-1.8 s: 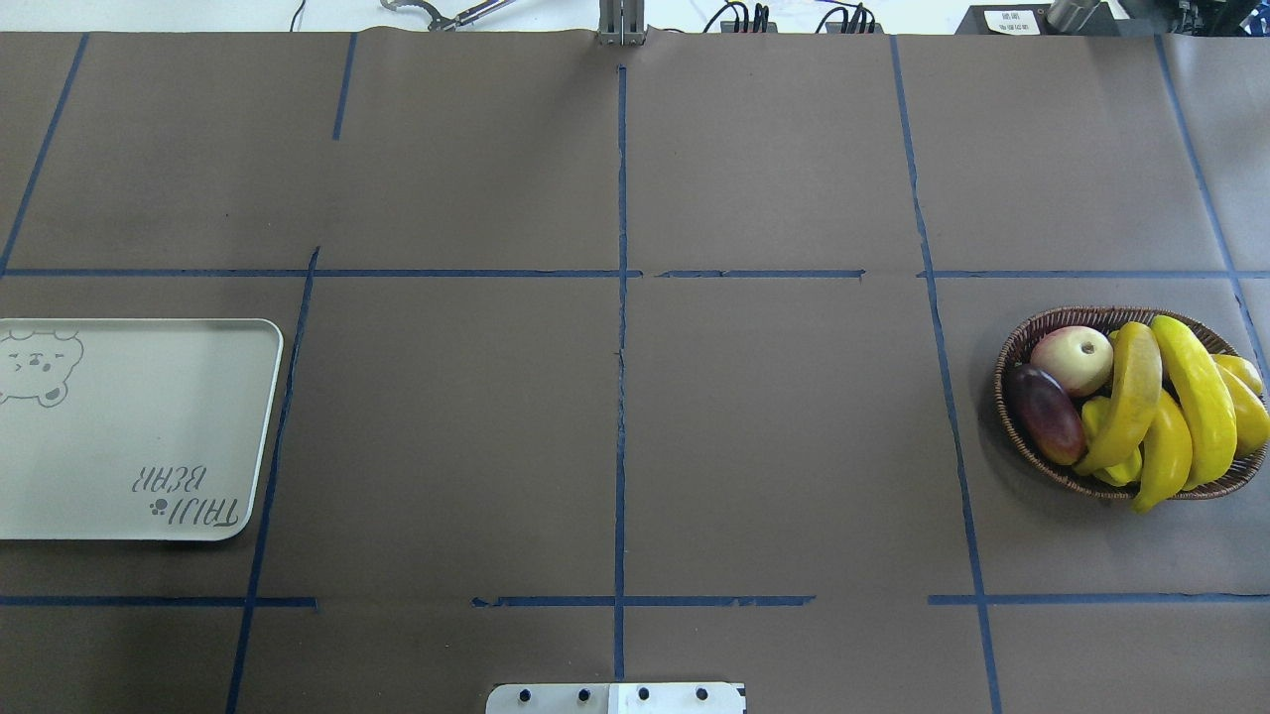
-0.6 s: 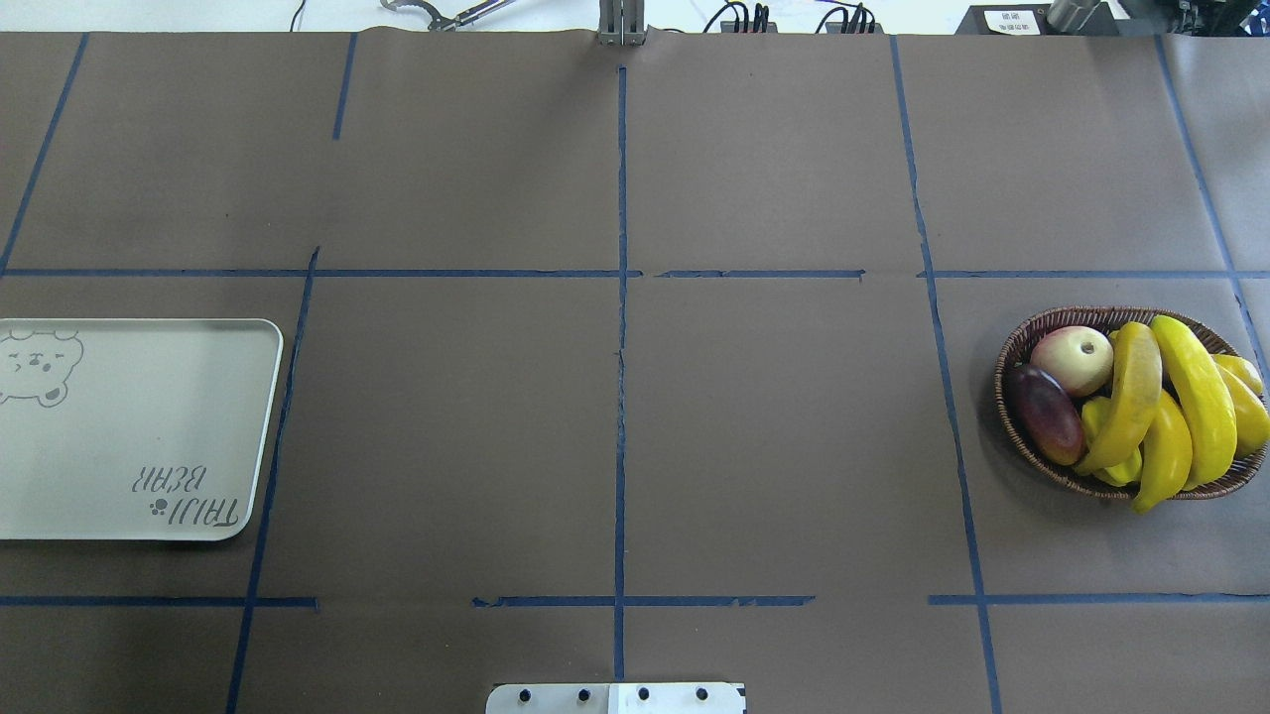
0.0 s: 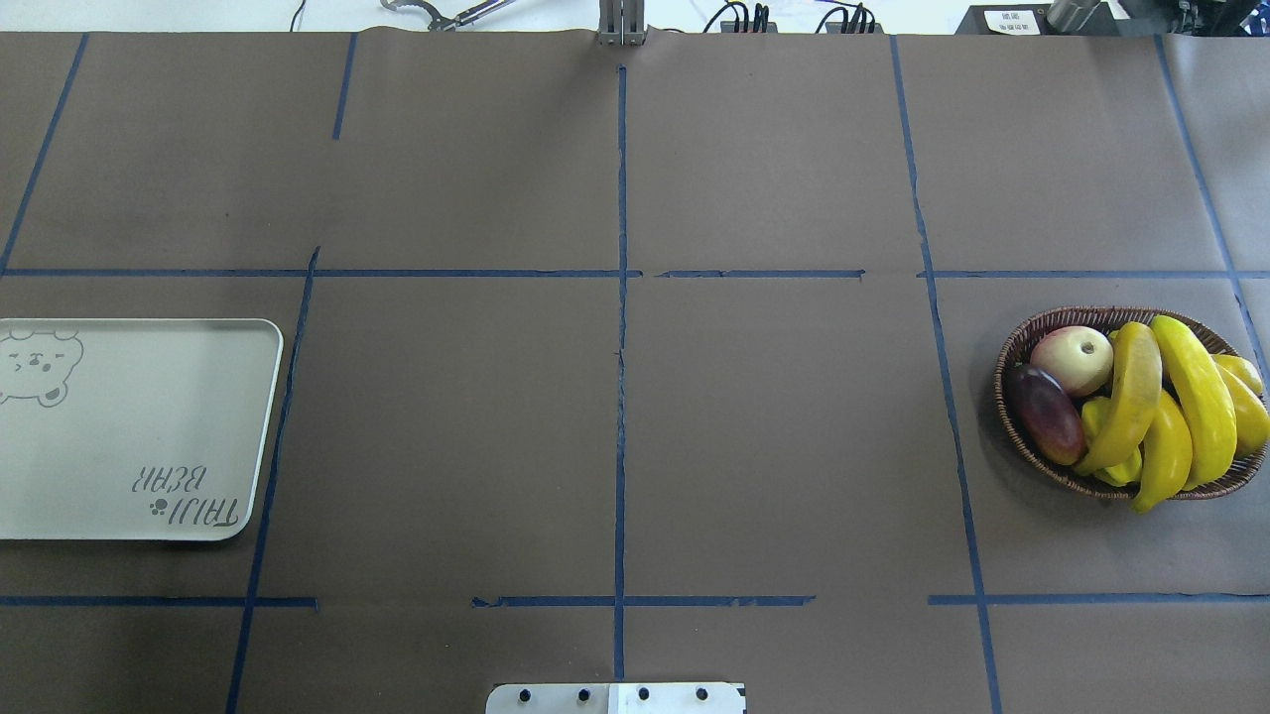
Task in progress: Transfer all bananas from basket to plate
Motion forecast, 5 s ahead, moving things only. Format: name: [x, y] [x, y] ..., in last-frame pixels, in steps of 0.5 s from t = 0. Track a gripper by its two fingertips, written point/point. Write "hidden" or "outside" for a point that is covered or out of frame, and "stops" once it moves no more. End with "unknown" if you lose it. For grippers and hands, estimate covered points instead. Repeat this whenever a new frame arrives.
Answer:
robot's right gripper: outside outside outside outside outside [1258, 337]/outside [1252, 385]/outside [1220, 414]/outside [1185, 431]/[1262, 419] [1179, 437]/[1249, 426] [1181, 436]/[1241, 427]

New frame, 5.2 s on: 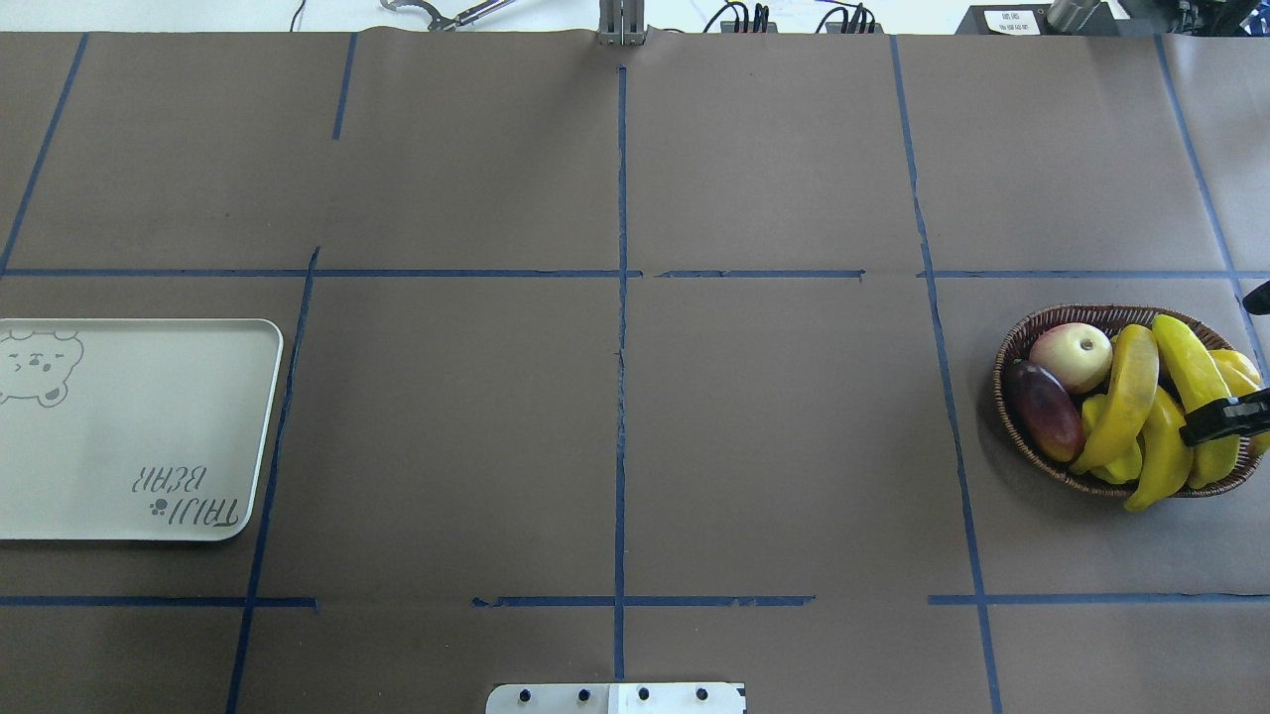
bright yellow banana: [1203, 397] [1201, 392] [1212, 380] [1187, 343] [1110, 283] [905, 255] [742, 290] [666, 311] [608, 329] [565, 341] [564, 340]
robot's left gripper: outside outside outside outside outside outside/[11, 164] [122, 174]/[179, 154] [265, 184]/[313, 151] [408, 213]/[444, 155] [506, 257]/[544, 186] [541, 298]/[583, 230]
robot's right gripper: [1183, 436]/[1236, 428] [1188, 432]/[1221, 427] [1194, 425]/[1227, 420] [1218, 398]/[1252, 395] [1118, 320]/[1148, 317] [883, 289]/[915, 290] [720, 331]/[756, 333] [604, 382]/[642, 384] [554, 393]/[594, 394] [535, 389]/[576, 392] [532, 389]/[573, 391]

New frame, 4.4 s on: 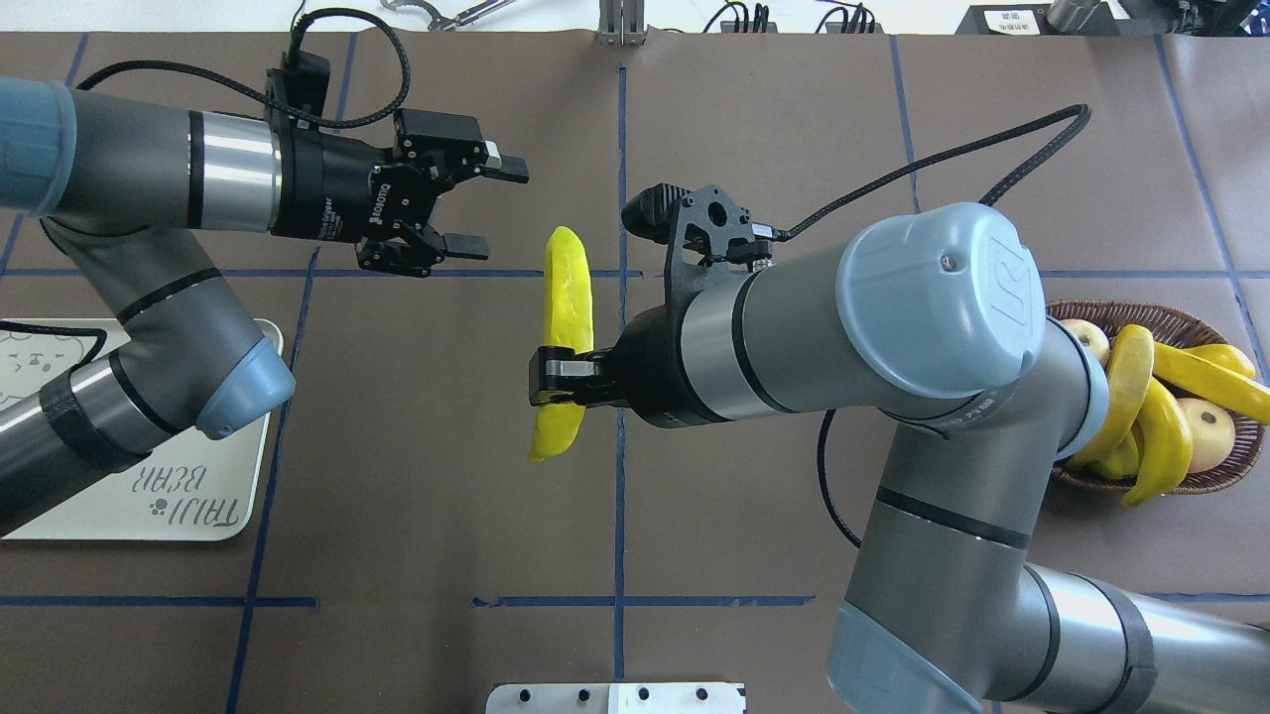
bright yellow banana: [566, 341] [564, 340] [563, 340] [562, 339] [559, 338] [545, 324] [466, 275] [287, 273] [157, 308] [66, 341] [10, 363]
robot's left gripper: [488, 245]/[526, 176] [534, 288]/[575, 219] [561, 311]/[599, 251] [579, 304]/[598, 276] [579, 305]/[598, 277] [574, 301]/[592, 274] [487, 237]/[506, 211] [298, 233]/[317, 218] [157, 280]/[178, 268] [85, 308]/[111, 298] [8, 347]/[38, 338]
robot's right gripper: [537, 390]/[578, 392] [533, 389]/[574, 391] [531, 388]/[573, 391] [531, 389]/[572, 392] [511, 386]/[596, 393] [515, 387]/[615, 396] [653, 293]/[744, 313] [780, 228]/[867, 244] [825, 233]/[911, 244] stops

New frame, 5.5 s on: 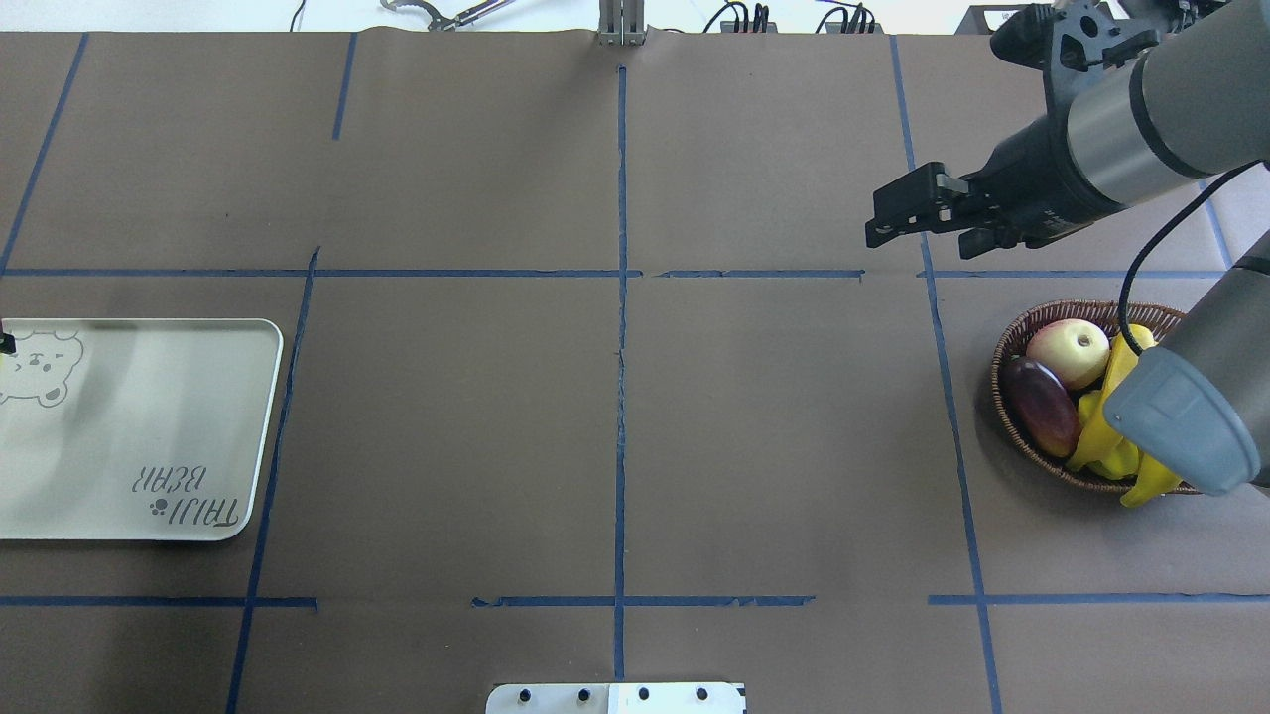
robot's left gripper: outside/[8, 345] [10, 347]/[41, 339] [33, 366]/[65, 359] outside/[64, 361] [3, 353]/[81, 338] [58, 299]/[140, 283] [79, 286]/[161, 270] [90, 283]/[171, 268] [103, 281]/[183, 267] [114, 276]/[194, 262] [116, 273]/[197, 260]
robot's right gripper: [874, 237]/[959, 247] [931, 228]/[1015, 236] [944, 221]/[1027, 228] [947, 219]/[1029, 227] [1012, 215]/[1093, 218] [1117, 264]/[1202, 265] [1120, 297]/[1215, 302] [1076, 345]/[1169, 343] [1069, 377]/[1159, 372] [1074, 400]/[1165, 395] [1072, 412]/[1162, 407]

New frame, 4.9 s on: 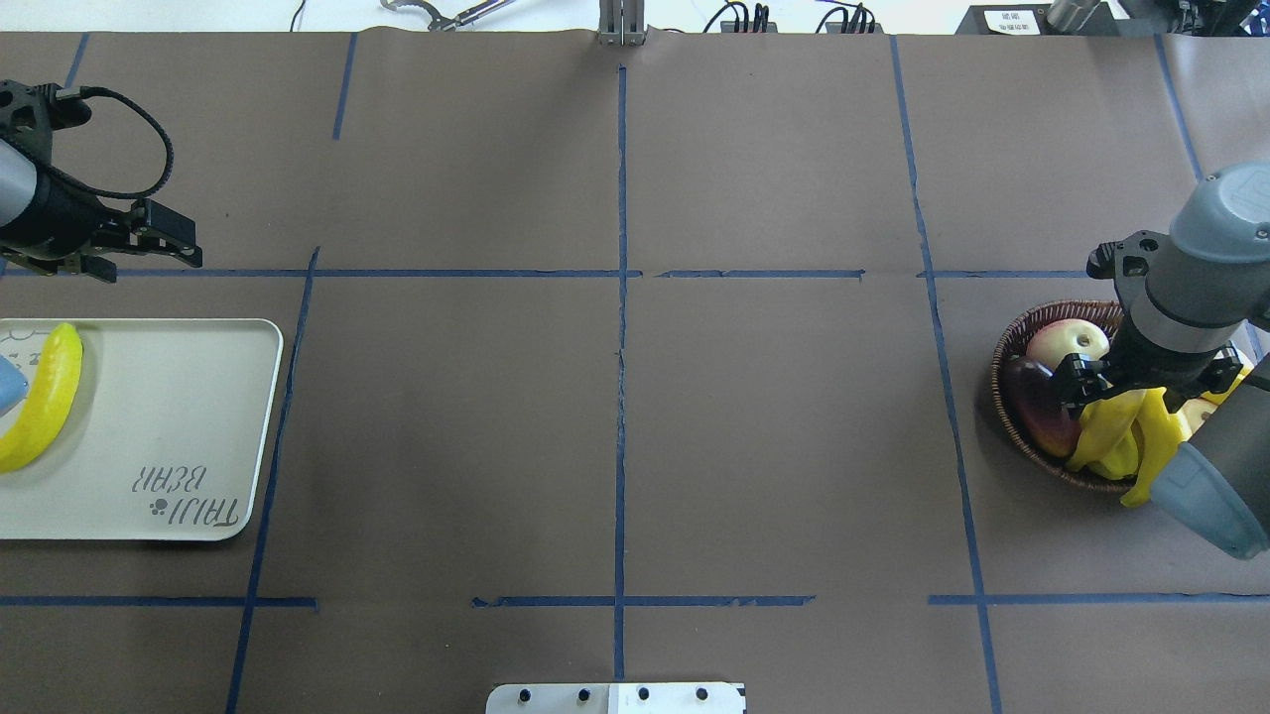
dark yellow banana: [1119, 399] [1119, 401] [1120, 403] [1146, 394] [1096, 326] [1024, 267] [900, 281] [781, 320] [700, 344] [652, 338] [636, 336]
robot's left gripper: [116, 274]/[197, 260] [117, 274]/[197, 260] [117, 274]/[198, 260] [121, 273]/[201, 259] [122, 272]/[202, 258] [173, 261]/[251, 247] [322, 260]/[394, 232] [417, 243]/[472, 184] [492, 245]/[546, 176] [573, 278]/[628, 205] [595, 301]/[650, 229]
robot's right gripper: [1072, 412]/[1162, 406] [1084, 416]/[1146, 412] [1095, 416]/[1139, 413] [1122, 403]/[1165, 402] [1118, 337]/[1163, 337] [994, 276]/[1037, 273] [878, 286]/[919, 282] [759, 340]/[799, 335] [680, 371]/[720, 363] [628, 367]/[671, 359] [614, 359]/[658, 351]

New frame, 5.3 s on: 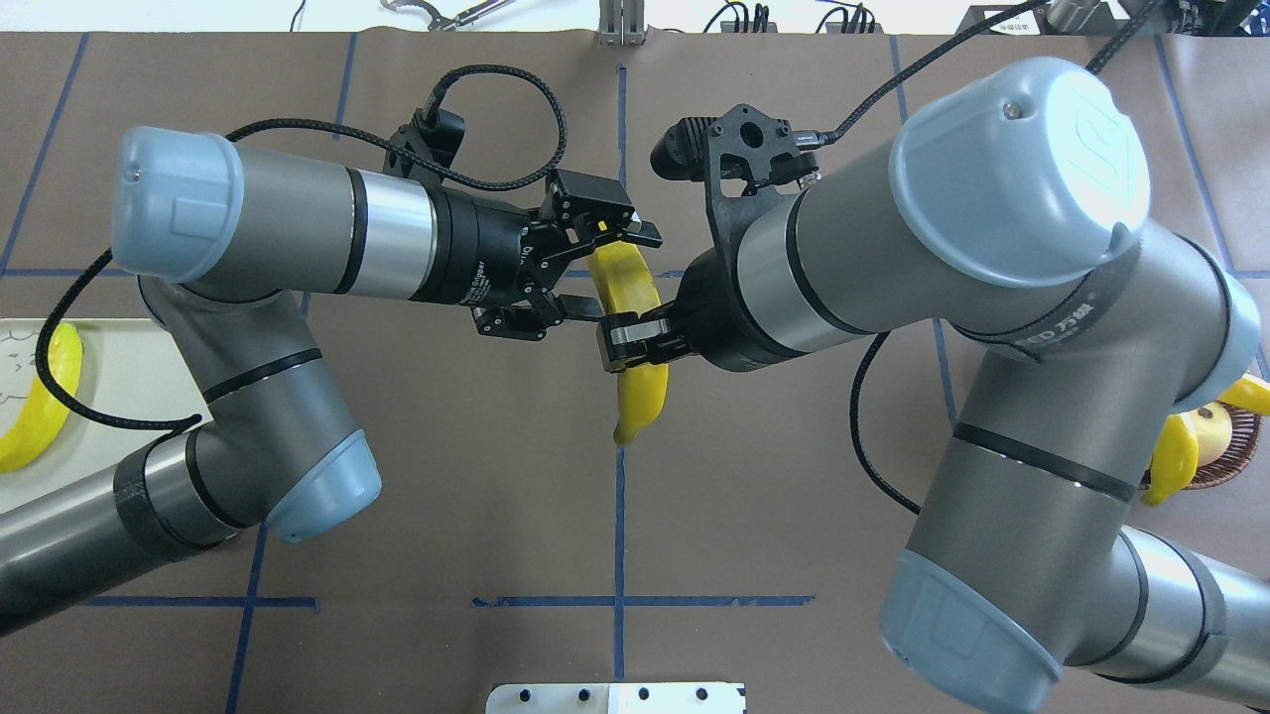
dark yellow banana: [633, 337] [631, 344] [626, 349] [579, 337] [485, 307] [375, 288] [226, 326] [123, 382] [88, 401] [74, 407] [69, 409]
robot's left gripper: [602, 307]/[655, 239] [618, 303]/[655, 258] [626, 297]/[646, 273] [617, 291]/[637, 266] [531, 264]/[549, 241] [383, 241]/[402, 222] [225, 285]/[248, 273] [127, 350]/[152, 337] [94, 373]/[119, 360] [78, 377]/[104, 367] [70, 377]/[98, 366]
robot's right gripper: [612, 357]/[656, 349] [610, 356]/[653, 348] [596, 356]/[674, 345] [597, 349]/[697, 335] [694, 279]/[794, 279] [803, 261]/[904, 260] [858, 263]/[958, 258] [866, 262]/[967, 258] stops

